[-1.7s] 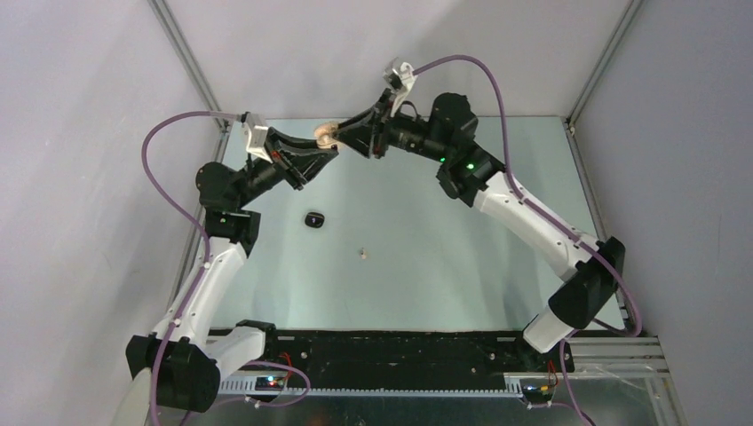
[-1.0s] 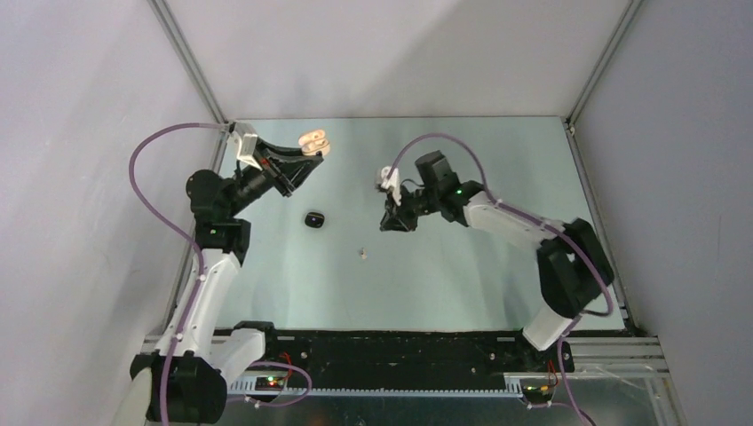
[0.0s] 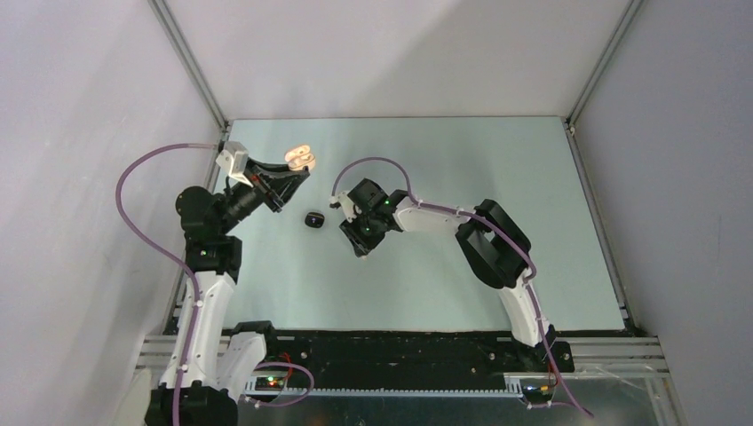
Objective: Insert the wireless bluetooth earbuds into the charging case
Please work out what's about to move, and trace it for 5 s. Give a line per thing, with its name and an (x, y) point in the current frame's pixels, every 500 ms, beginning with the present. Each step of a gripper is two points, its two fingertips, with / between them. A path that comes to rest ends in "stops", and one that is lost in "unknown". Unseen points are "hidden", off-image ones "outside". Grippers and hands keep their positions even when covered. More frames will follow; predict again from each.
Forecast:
cream charging case: (300, 158) (300, 158) (300, 158) (301, 158) (303, 160) (305, 164) (305, 165) (307, 166) (331, 181) (356, 198) (362, 201)
cream earbud: (364, 255) hidden hidden hidden hidden hidden hidden (394, 252) hidden hidden (388, 214)
robot's left gripper: (303, 167)/(307, 170) (303, 167)/(307, 170) (303, 166)/(307, 169) (304, 166)/(308, 169) (306, 168)/(310, 171) (307, 173)/(311, 176) (307, 174)/(311, 177) (308, 174)/(311, 177) (337, 185)/(340, 188) (355, 205)/(357, 210) (357, 204)/(360, 209)
robot's right gripper: (358, 255)/(363, 249) (363, 258)/(365, 254) (389, 250)/(391, 246) (397, 255)/(402, 239) (403, 251)/(398, 237) (393, 256)/(387, 247) (392, 254)/(389, 248) (395, 254)/(394, 250) (402, 207)/(402, 202) (388, 177)/(390, 172) (394, 218)/(397, 215)

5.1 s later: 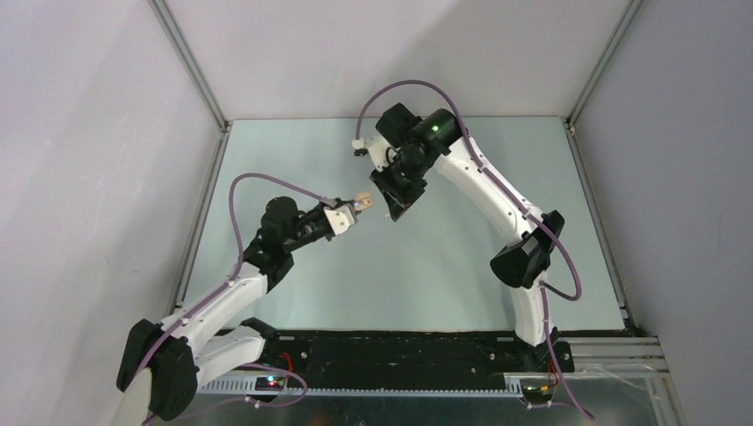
cream charging case: (362, 201) (370, 210) (372, 209) (367, 207) (358, 206) (360, 193) (362, 181) stops
cream earbud: (388, 215) hidden hidden hidden (446, 275) (448, 277) stops
robot's left gripper: (358, 204)/(361, 209) (364, 211)/(366, 216) (371, 211)/(373, 217) (364, 210)/(367, 215) (354, 210)/(357, 214) (360, 181)/(361, 185) stops
robot's right gripper: (395, 217)/(398, 214) (394, 218)/(398, 217) (397, 216)/(400, 215) (426, 221)/(430, 221) (430, 250)/(442, 249) (423, 176)/(434, 166) (380, 191)/(385, 171) (369, 181)/(373, 165) (374, 203)/(371, 183) (360, 179)/(361, 164) (359, 181)/(359, 163)

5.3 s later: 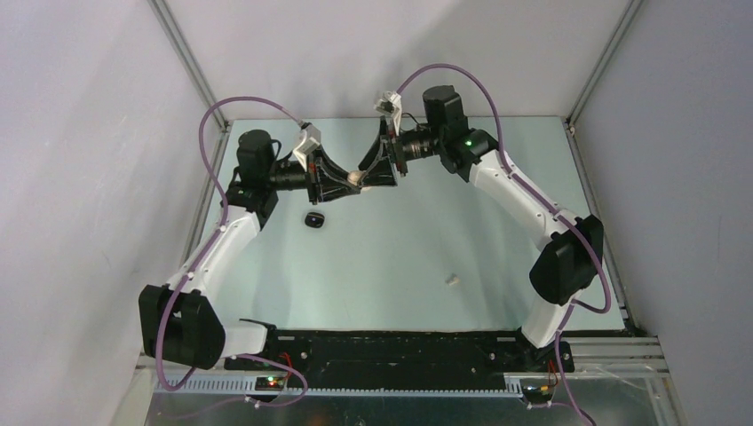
robot's left gripper: (360, 184)/(360, 189) (360, 189)/(361, 193) (361, 190)/(361, 194) (359, 192)/(360, 196) (360, 193)/(360, 197) (359, 191)/(360, 195) (360, 192)/(360, 197) (360, 192)/(360, 196) (360, 195)/(360, 199) (356, 201)/(357, 205) (355, 202)/(356, 206)
robot's right gripper: (358, 183)/(359, 168) (361, 169)/(364, 159) (365, 163)/(369, 152) (423, 191)/(427, 172) (374, 201)/(377, 182) (362, 182)/(367, 171) (363, 173)/(369, 163) (398, 153)/(402, 137) (459, 270)/(456, 261) (461, 282)/(453, 270) (458, 285)/(452, 279)

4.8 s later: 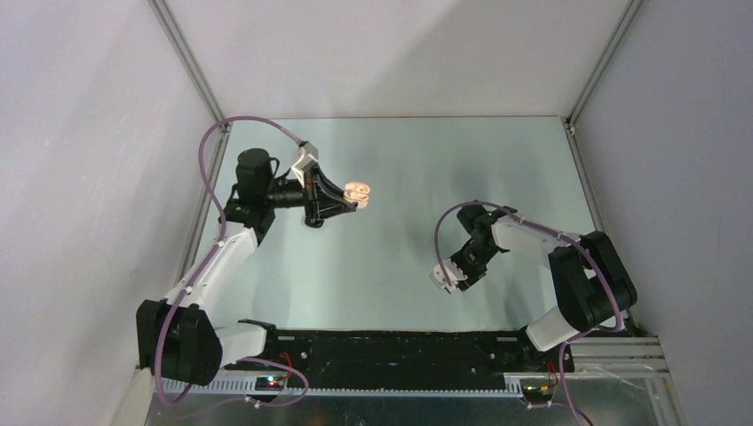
cream charging case: (356, 194) (356, 194) (356, 190) (357, 197) (358, 204) (353, 205) (346, 203) (340, 202) (334, 201) stops
cream earbud: hidden hidden hidden hidden (443, 281) (438, 283) (434, 285) (435, 289) (435, 293) stops
robot's left gripper: (355, 202)/(356, 206) (355, 202)/(355, 206) (355, 198)/(356, 202) (362, 210)/(363, 214) (355, 211)/(356, 216) (350, 216)/(352, 220) (343, 210)/(345, 215) (333, 207)/(336, 211) (327, 208)/(330, 212) stops
robot's right gripper: (460, 284)/(451, 275) (457, 285)/(454, 282) (437, 249)/(437, 247) (435, 269)/(437, 270) (441, 283)/(444, 283) (416, 256)/(436, 262) (433, 239)/(438, 231) (427, 285)/(436, 276) (427, 294)/(434, 287) (426, 296)/(434, 285) (432, 281)/(431, 269)

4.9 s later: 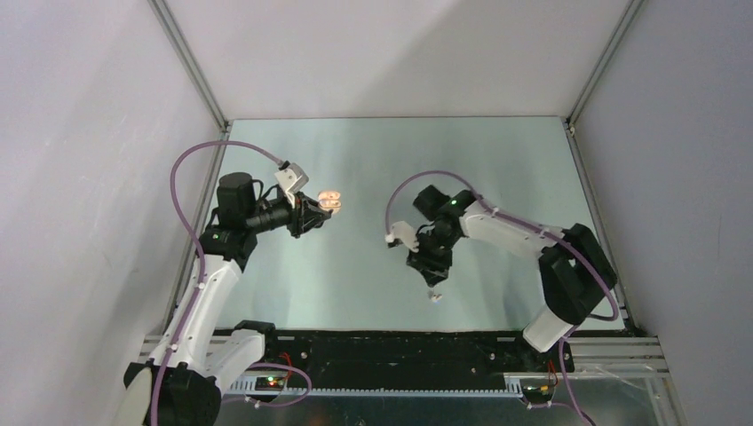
cream charging case: (329, 201) (328, 200) (324, 200) (321, 201) (322, 203) (324, 203) (330, 199) (338, 188) (350, 168) (356, 165) (359, 168)
cream earbud: (435, 297) (435, 297) (435, 297) (435, 297) (434, 298) (429, 284) (417, 243) (403, 200) (386, 156) (373, 144) (366, 145)
robot's left gripper: (327, 209)/(330, 213) (326, 208)/(329, 212) (321, 208)/(325, 212) (320, 208)/(323, 212) (320, 212)/(323, 216) (320, 213)/(323, 216) (322, 213)/(325, 217) (339, 185)/(343, 189) (353, 174)/(357, 178) (360, 173)/(363, 176) (360, 172)/(362, 176)
robot's right gripper: (429, 285)/(430, 273) (442, 286)/(432, 276) (440, 299)/(431, 294) (438, 299)/(429, 294) (435, 299)/(428, 296) (435, 300)/(430, 298) (420, 284)/(420, 284) (400, 170)/(400, 170) (393, 143)/(393, 143) (370, 153)/(370, 153) (368, 143)/(368, 143)

